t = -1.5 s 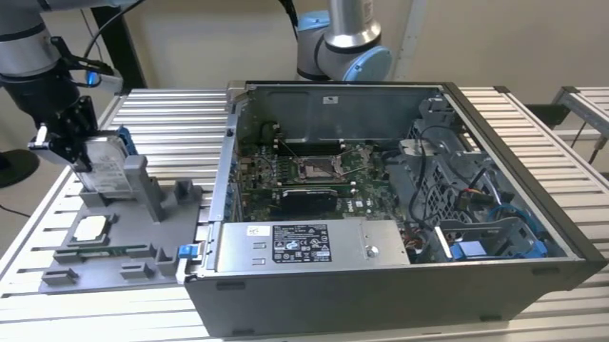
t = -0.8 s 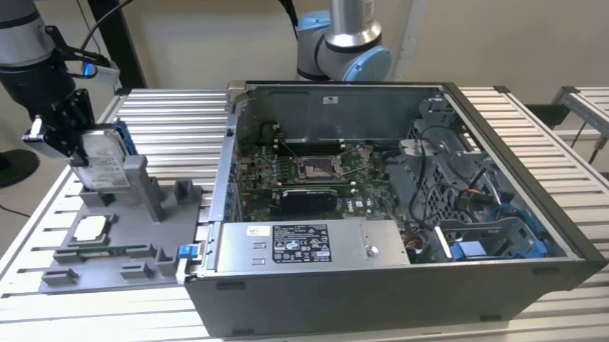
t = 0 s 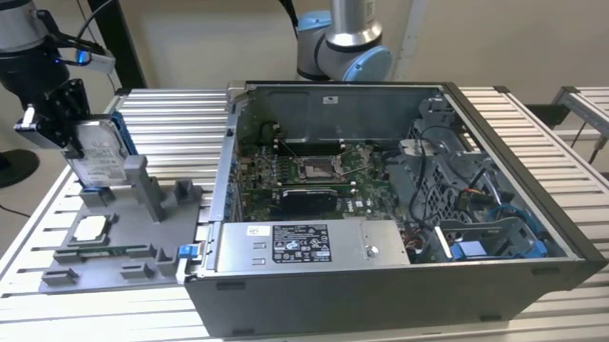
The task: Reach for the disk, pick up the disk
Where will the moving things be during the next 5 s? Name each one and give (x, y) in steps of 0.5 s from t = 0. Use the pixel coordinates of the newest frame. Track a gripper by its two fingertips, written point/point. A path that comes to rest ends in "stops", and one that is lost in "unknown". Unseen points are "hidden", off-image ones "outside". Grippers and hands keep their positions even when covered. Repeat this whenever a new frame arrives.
hard disk in blue caddy: (103, 152) (100, 147) (96, 142) (94, 136) (90, 131) (88, 126) (86, 121) (83, 116) (81, 111) (78, 105) (74, 100)
gripper: (81, 151)/(81, 151) (77, 146)/(77, 146) (74, 140)/(74, 140) (71, 135)/(71, 135) (68, 130)/(68, 130) (65, 124)/(65, 124) (62, 119)/(62, 119) (59, 115)/(59, 115) (57, 110)/(57, 110) (54, 106)/(54, 106) (50, 99)/(50, 99)

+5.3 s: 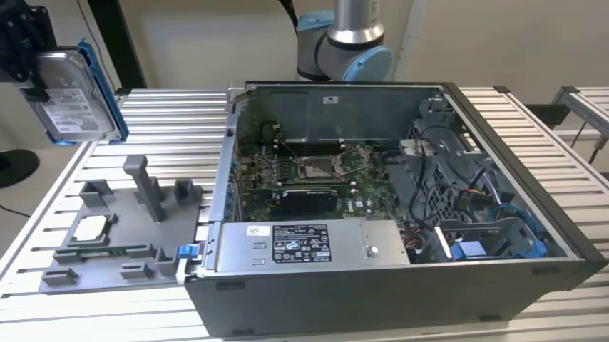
hard disk in blue caddy: (72, 96) (68, 88) (63, 81) (59, 73) (55, 66) (50, 60) (46, 53) (43, 48) (41, 44) (39, 40) (38, 38)
gripper: (48, 95)/(48, 95) (43, 88)/(43, 88) (39, 80)/(39, 80) (35, 73)/(35, 73) (29, 63)/(29, 63) (24, 56)/(24, 56) (21, 49)/(21, 49) (17, 44)/(17, 44) (15, 39)/(15, 39) (13, 35)/(13, 35) (11, 33)/(11, 33)

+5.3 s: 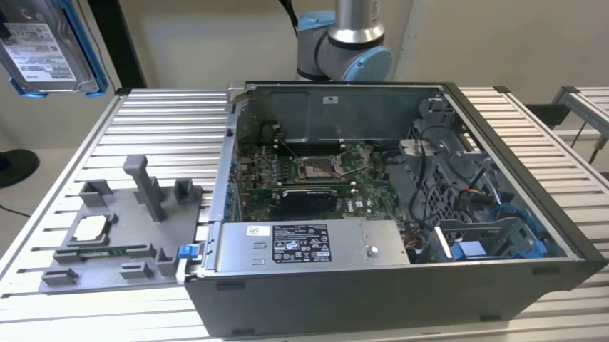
hard disk in blue caddy: (38, 37) (37, 36) (37, 35) (39, 35) (42, 35) (47, 35) (52, 35) (57, 35) (63, 35) (68, 35) (74, 35)
gripper: (11, 32)/(11, 32) (10, 30)/(10, 30) (10, 30)/(10, 30) (13, 30)/(13, 30) (18, 30)/(18, 30) (23, 30)/(23, 30) (29, 30)/(29, 30) (35, 30)/(35, 30) (41, 30)/(41, 30) (47, 30)/(47, 30) (53, 30)/(53, 30)

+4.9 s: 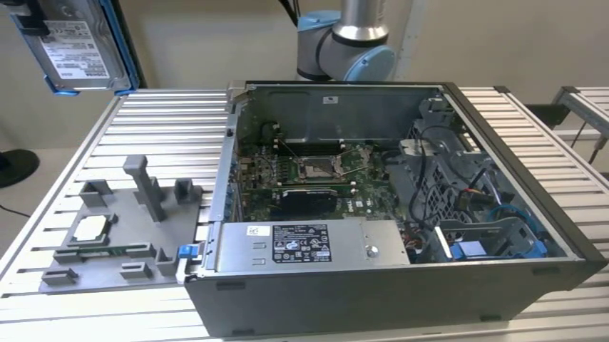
hard disk in blue caddy: (72, 35) (78, 35) (85, 35) (91, 35) (101, 35) (110, 35) (120, 34) (129, 34) (139, 34) (148, 34) (157, 34)
gripper: (52, 30)/(52, 30) (58, 30)/(58, 30) (65, 30)/(65, 30) (73, 30)/(73, 30) (83, 30)/(83, 30) (93, 30)/(93, 30) (103, 30)/(103, 30) (114, 30)/(114, 30) (125, 30)/(125, 30) (135, 30)/(135, 30) (146, 30)/(146, 30)

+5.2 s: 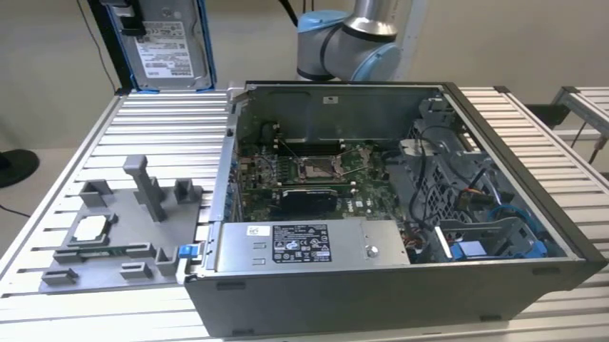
hard disk in blue caddy: (161, 34) (172, 34) (184, 34) (195, 34) (207, 33) (218, 33) (229, 33) (239, 33) (250, 33) (261, 33) (272, 33)
gripper: (150, 30)/(150, 30) (161, 30)/(161, 30) (172, 30)/(172, 30) (184, 30)/(184, 30) (196, 30)/(196, 30) (207, 30)/(207, 30) (218, 30)/(218, 30) (229, 30)/(229, 30) (240, 31)/(240, 31) (250, 31)/(250, 31) (261, 31)/(261, 31)

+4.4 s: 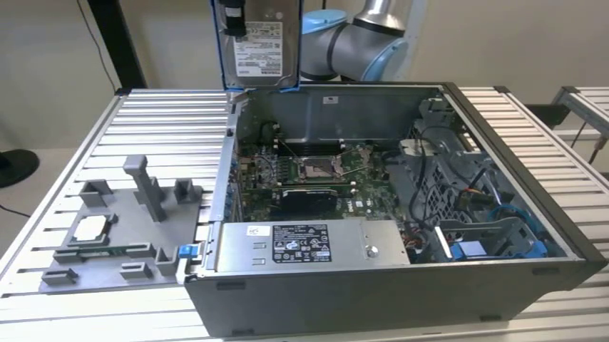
hard disk in blue caddy: (259, 33) (270, 33) (280, 33) (291, 33) (301, 33) (314, 33) (325, 33) (334, 33) (343, 33) (351, 33) (359, 33)
gripper: (248, 31)/(248, 31) (259, 31)/(259, 31) (270, 31)/(270, 31) (281, 31)/(281, 31) (291, 31)/(291, 31) (302, 31)/(302, 31) (313, 31)/(313, 31) (323, 31)/(323, 31) (333, 31)/(333, 31) (342, 31)/(342, 31) (351, 31)/(351, 31)

